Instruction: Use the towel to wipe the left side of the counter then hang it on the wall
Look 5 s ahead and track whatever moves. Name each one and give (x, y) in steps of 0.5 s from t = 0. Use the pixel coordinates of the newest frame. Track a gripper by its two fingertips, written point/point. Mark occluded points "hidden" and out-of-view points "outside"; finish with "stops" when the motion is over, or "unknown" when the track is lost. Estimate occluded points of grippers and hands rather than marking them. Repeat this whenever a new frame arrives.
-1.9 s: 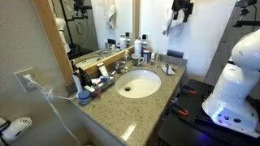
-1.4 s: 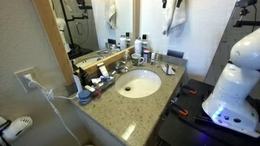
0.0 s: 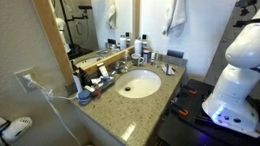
white hand towel: (175, 15) (178, 14) (180, 12) (179, 12) (168, 16) (151, 26) (132, 41) (126, 59) (128, 71) (133, 77) (135, 84)
gripper: outside outside outside outside outside outside (135, 5)/(133, 5) (124, 27)/(122, 27) (125, 45)/(124, 45) (130, 55)/(130, 56) (132, 65)/(133, 65)

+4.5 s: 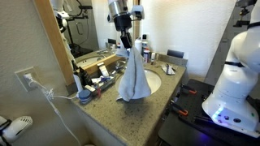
white hand towel: (133, 77) (134, 85) (131, 96) (130, 94) (128, 106) (127, 115) (128, 115) (130, 116) (124, 115) (113, 116) (112, 118)
gripper: (131, 56)/(130, 56) (132, 66)/(133, 66) (119, 75)/(120, 76) (117, 72)/(118, 73) (111, 89)/(111, 90) (108, 112)/(108, 113) (111, 118)/(111, 119) (114, 117)/(114, 118) (104, 108)/(103, 109) (84, 117)/(83, 118) (85, 124)/(84, 125)

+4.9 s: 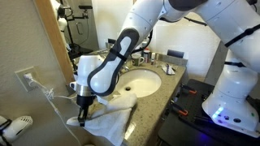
white hand towel: (111, 118) (116, 118) (122, 117) (127, 114) (126, 111) (121, 111) (119, 112) (121, 113) (126, 115) (139, 117) (153, 113)
gripper: (83, 123)/(82, 125) (93, 124)/(92, 125) (105, 115)/(104, 117) (115, 107)/(115, 108) (109, 102)/(108, 104) (97, 105)/(97, 106) (94, 112)/(93, 113) (97, 117)/(96, 118) (106, 121)/(105, 122) (122, 124)/(121, 125) (150, 124)/(149, 125)

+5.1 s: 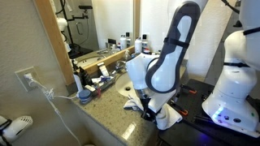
white hand towel: (156, 112) (156, 103) (145, 92) (144, 73) (142, 56) (142, 47) (152, 33) (162, 21) (166, 12) (171, 10) (179, 8)
gripper: (156, 122)/(155, 123) (149, 99)/(148, 101) (139, 77)/(138, 78) (144, 44)/(143, 46) (141, 14)/(140, 16) (141, 13)/(140, 14) outside outside outside outside outside

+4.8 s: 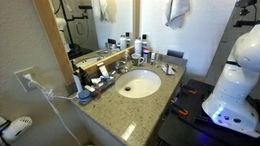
white hand towel: (177, 9) (183, 7) (181, 7) (181, 10) (183, 11) (182, 11) (181, 11) (180, 11) (178, 12) stops

